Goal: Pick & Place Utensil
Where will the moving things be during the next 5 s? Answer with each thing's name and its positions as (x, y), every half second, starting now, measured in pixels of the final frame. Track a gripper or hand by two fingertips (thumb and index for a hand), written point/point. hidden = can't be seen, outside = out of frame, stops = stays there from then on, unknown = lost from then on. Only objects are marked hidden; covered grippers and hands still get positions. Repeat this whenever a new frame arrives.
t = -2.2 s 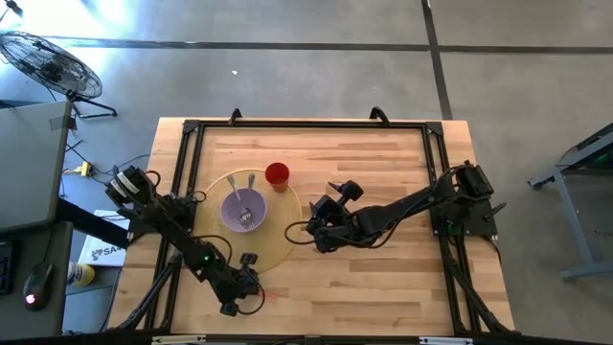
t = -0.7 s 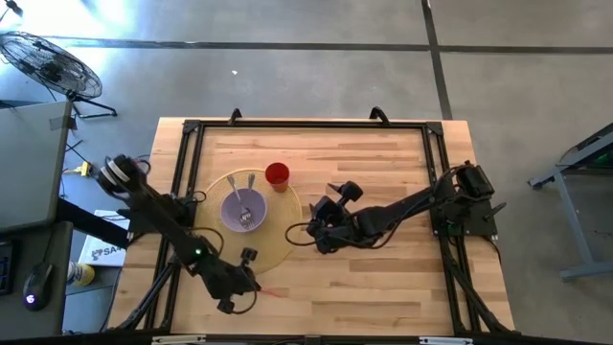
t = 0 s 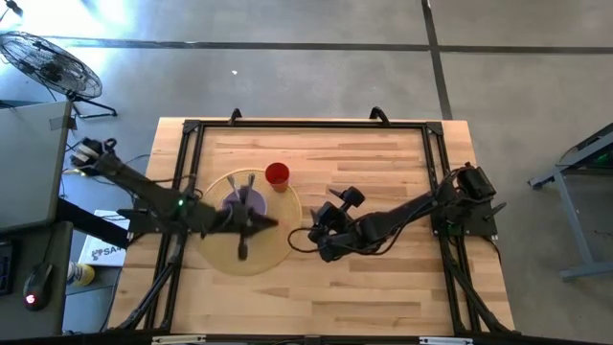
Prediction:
pink straw: (275, 223) (285, 184) (277, 158) (279, 150) (287, 152) (293, 166) (294, 170) stops
robot's left gripper: (278, 224)/(278, 224) (289, 182)/(289, 183) (282, 149)/(282, 150) (282, 136)/(282, 136) (291, 143)/(292, 143) (291, 141)/(294, 148) (280, 138)/(284, 148) (262, 145)/(265, 155) (246, 153)/(248, 163) (236, 160)/(237, 170) (238, 178)/(237, 184)
robot's right gripper: (312, 209)/(329, 190) (317, 213)/(335, 194) (316, 213)/(335, 194) (315, 214)/(333, 196) (314, 216)/(331, 197) (314, 216)/(331, 198) (314, 218)/(330, 199) (313, 222)/(328, 202) (310, 233)/(321, 210) (306, 238)/(316, 214) (315, 237)/(325, 211)

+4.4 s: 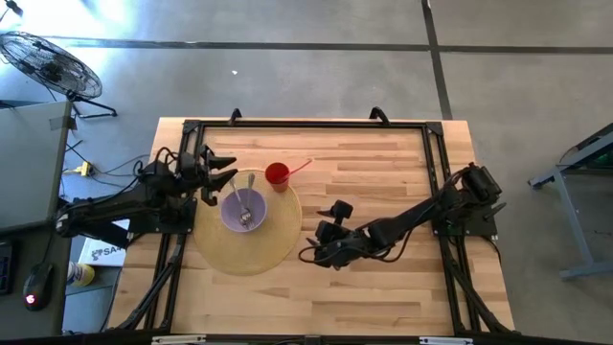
robot's left gripper: (236, 159)/(238, 170) (237, 174)/(237, 181) (241, 191)/(241, 191) (241, 202)/(241, 202) stops
robot's right gripper: (306, 238)/(316, 214) (314, 237)/(325, 211) (318, 235)/(327, 211) (319, 230)/(321, 222) (324, 226)/(324, 224) (374, 198)/(374, 197) (387, 193)/(387, 193) (385, 189)/(385, 188) (385, 184)/(385, 183) stops

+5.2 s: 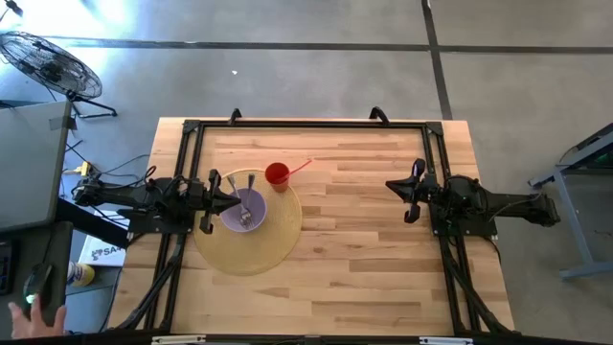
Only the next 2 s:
human hand: (11, 334)/(11, 304) (13, 323)/(18, 294) (13, 314)/(25, 287) stops

